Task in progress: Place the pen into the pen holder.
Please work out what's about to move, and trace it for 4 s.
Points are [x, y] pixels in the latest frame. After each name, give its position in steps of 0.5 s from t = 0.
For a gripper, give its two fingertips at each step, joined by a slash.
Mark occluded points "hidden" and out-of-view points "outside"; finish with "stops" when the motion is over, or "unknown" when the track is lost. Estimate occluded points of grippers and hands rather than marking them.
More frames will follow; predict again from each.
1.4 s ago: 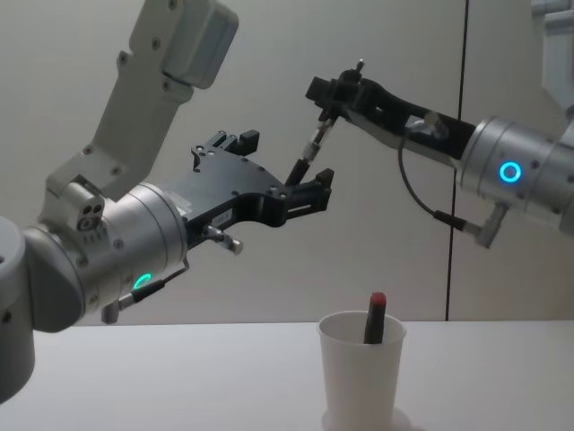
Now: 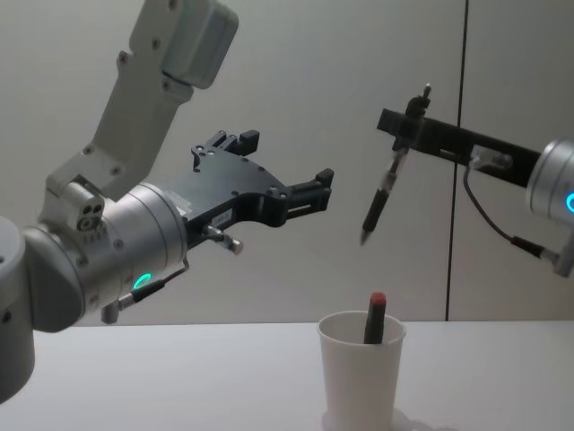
black pen: [396, 164] [400, 181] [402, 186] [410, 183] [403, 198] [388, 263] [372, 340] [358, 370] [353, 370]
black marker with red end: [370, 357] [370, 357] [370, 357] [370, 357] [370, 357] [360, 356] [348, 355] [343, 350] [343, 350]
right gripper: [381, 119]/[387, 120] [384, 137]/[390, 136] [385, 143]/[392, 142] [391, 143]/[398, 141] [384, 159]/[391, 157] [370, 182]/[389, 178] [354, 205]/[390, 199] [343, 215]/[397, 207] [339, 215]/[402, 207]

